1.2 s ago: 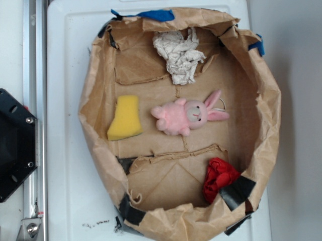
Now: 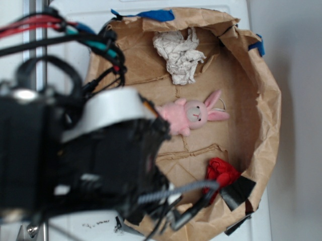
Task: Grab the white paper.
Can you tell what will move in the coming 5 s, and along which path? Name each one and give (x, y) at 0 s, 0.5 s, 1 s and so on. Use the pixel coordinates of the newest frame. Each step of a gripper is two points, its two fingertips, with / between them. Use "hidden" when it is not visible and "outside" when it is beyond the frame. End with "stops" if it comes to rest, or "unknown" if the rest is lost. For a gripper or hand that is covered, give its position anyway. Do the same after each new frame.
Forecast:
crumpled white paper: (180, 55) (180, 55) (180, 55) (180, 55) (180, 55) hidden (180, 55) (181, 54) (182, 52) (184, 51) (187, 51)
robot's right gripper: (121, 115)/(164, 162) (144, 97)/(195, 124) (153, 75)/(200, 94) (149, 49)/(194, 68) (149, 51)/(194, 70) (149, 52)/(193, 70) (166, 47)/(208, 62) (167, 43)/(207, 58) (169, 43)/(203, 57) (177, 47)/(196, 54) (180, 48)/(192, 53)

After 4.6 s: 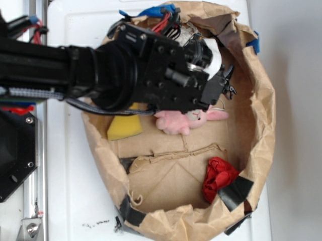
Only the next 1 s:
robot's right gripper: (178, 47)/(195, 54) (180, 48)/(192, 53) (173, 46)/(183, 55)

